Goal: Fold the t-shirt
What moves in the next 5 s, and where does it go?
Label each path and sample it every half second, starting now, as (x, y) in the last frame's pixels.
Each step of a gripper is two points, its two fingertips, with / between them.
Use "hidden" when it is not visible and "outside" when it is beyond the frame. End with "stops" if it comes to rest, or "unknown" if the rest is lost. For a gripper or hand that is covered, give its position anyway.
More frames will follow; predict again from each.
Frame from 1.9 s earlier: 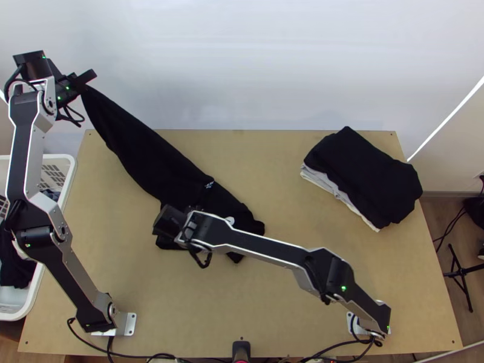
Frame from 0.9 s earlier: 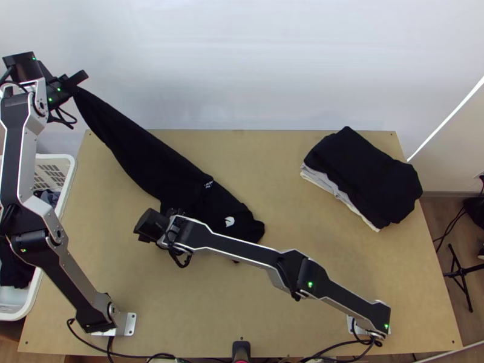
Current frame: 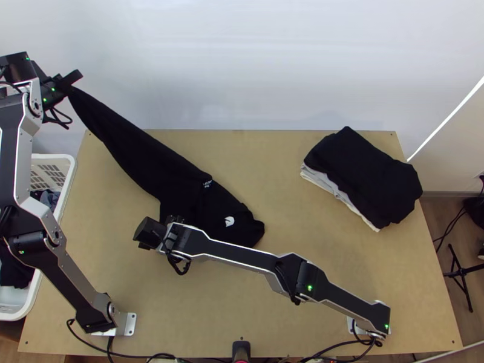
black printed t-shirt: (175, 185) (173, 185) (173, 185) (176, 177) (194, 164) (206, 135) (210, 138) (200, 189) (236, 231) (240, 268) (216, 262)
robot's left gripper: (68, 84)/(68, 84) (65, 85)/(65, 85) (65, 85)/(65, 85) (67, 87)/(67, 87) (92, 92)/(92, 92) (65, 62)/(65, 62) (5, 77)/(5, 77) outside outside outside (6, 162)/(6, 162)
robot's right gripper: (146, 240)/(165, 245) (151, 237)/(167, 242) (161, 230)/(162, 231) (184, 186)/(184, 186) (261, 110)/(261, 110) (342, 80)/(342, 80) (386, 85)/(386, 85) (423, 153)/(423, 152) outside outside (435, 227)/(435, 227)

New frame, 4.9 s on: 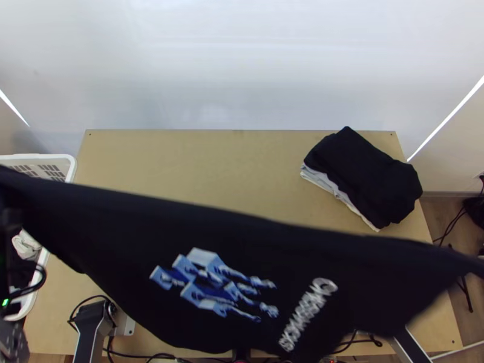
black printed t-shirt: (219, 268) (203, 236) (196, 216) (193, 205) (194, 206) stops
robot's left gripper: outside (59, 142)/(59, 142) (88, 127)/(88, 127) (109, 121)/(110, 120) (99, 111)/(121, 101) (75, 184)/(96, 185) (85, 233)/(99, 232) (80, 242)/(95, 244) (87, 249)/(100, 250) (88, 234)/(88, 234) (98, 207)/(114, 215)
robot's right gripper: (482, 251)/(482, 251) (344, 170)/(344, 170) (294, 128)/(295, 128) (288, 122)/(289, 123) (285, 125)/(311, 133) (274, 160)/(302, 164) (264, 172)/(291, 175) (263, 179)/(289, 182) (263, 181)/(290, 184) stops

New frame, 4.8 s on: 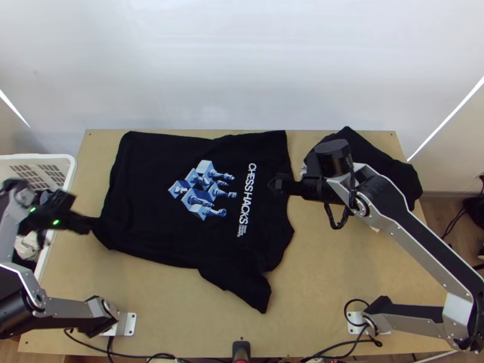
black printed t-shirt: (197, 208) (197, 208) (196, 208) (196, 208) (197, 208) (198, 200) (201, 184) (204, 167) (205, 142) (205, 107) (212, 93)
robot's left gripper: (91, 221)/(97, 224) (85, 213)/(102, 217) (74, 234)/(89, 237) (87, 239)/(96, 242) (97, 233)/(97, 233) (95, 229)/(95, 229) (89, 211)/(89, 211) (94, 170)/(94, 170) (82, 112)/(82, 112) (28, 44)/(28, 44) outside
robot's right gripper: (266, 184)/(292, 186) (266, 183)/(292, 185) (267, 184)/(293, 186) (267, 240)/(291, 247) (256, 275)/(280, 278) (253, 272)/(265, 274) (264, 238)/(264, 238) (286, 157)/(286, 157) (309, 96)/(309, 96) (357, 34)/(357, 34) outside

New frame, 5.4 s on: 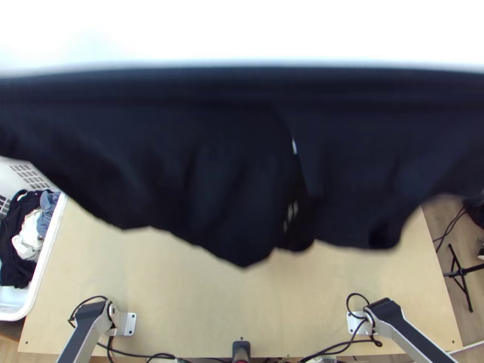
black printed t-shirt: (242, 155) (231, 253) (224, 250) (216, 208) (213, 106) (242, 144) (216, 221) (214, 254) (213, 243) (212, 227) (203, 218)
robot's left gripper: outside (33, 188)/(33, 188) (102, 185)/(102, 185) (106, 141)/(106, 141) (38, 56)/(38, 56) outside (7, 125)/(7, 125) (104, 175)/(104, 175) (114, 158)/(114, 158) (119, 146)/(119, 146) (109, 144)/(109, 144)
robot's right gripper: outside (453, 181)/(453, 181) (327, 174)/(327, 174) (303, 124)/(303, 124) (371, 34)/(371, 34) outside (445, 103)/(445, 103) (311, 171)/(311, 171) (308, 161)/(308, 161) (313, 149)/(313, 149) (299, 147)/(299, 147)

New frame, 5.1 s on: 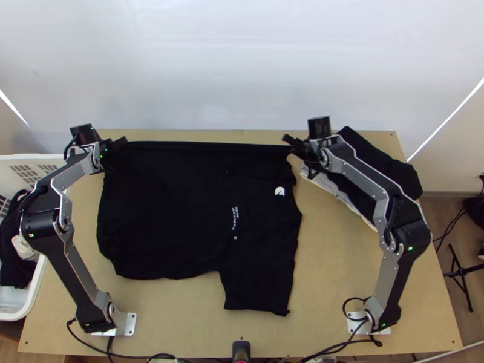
black printed t-shirt: (201, 216) (201, 219) (201, 222) stops
robot's left gripper: (109, 144)/(109, 144) (117, 137)/(117, 137) (115, 149)/(115, 149) (115, 169)/(115, 169) (113, 178)/(113, 178) (108, 192)/(125, 183) (100, 187)/(119, 176) (96, 184)/(114, 171) (94, 188)/(112, 173) (93, 189)/(112, 174) (91, 210)/(115, 200)
robot's right gripper: (295, 148)/(295, 148) (282, 156)/(282, 156) (282, 164)/(282, 164) (286, 174)/(286, 174) (287, 186)/(287, 186) (279, 190)/(298, 192) (290, 253)/(319, 251) (283, 258)/(312, 260) (277, 264)/(301, 266) (283, 270)/(296, 270) (285, 264)/(285, 264)

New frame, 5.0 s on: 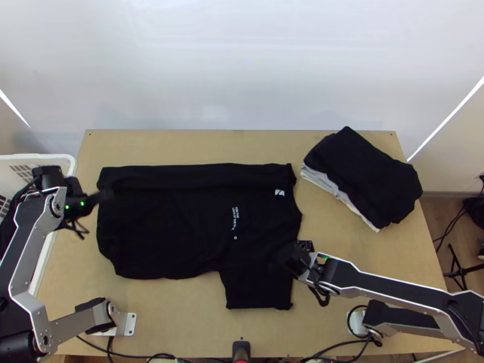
robot's left gripper: (91, 210)/(115, 200) (92, 242)/(116, 250) (102, 246)/(121, 260) (100, 242)/(117, 254) (95, 241)/(111, 253) (81, 239)/(98, 255) (111, 238)/(129, 250) (113, 241)/(131, 253) (126, 249)/(128, 250) (116, 234)/(116, 234) (113, 256)/(113, 256)
robot's right gripper: (285, 264)/(285, 264) (283, 261)/(283, 261) (282, 260)/(282, 260) (280, 260)/(280, 260) (280, 260)/(280, 260) (281, 260)/(281, 260) (281, 260)/(281, 260) (281, 260)/(281, 260) (282, 260)/(282, 260) (290, 252)/(290, 252) (295, 243)/(295, 243)

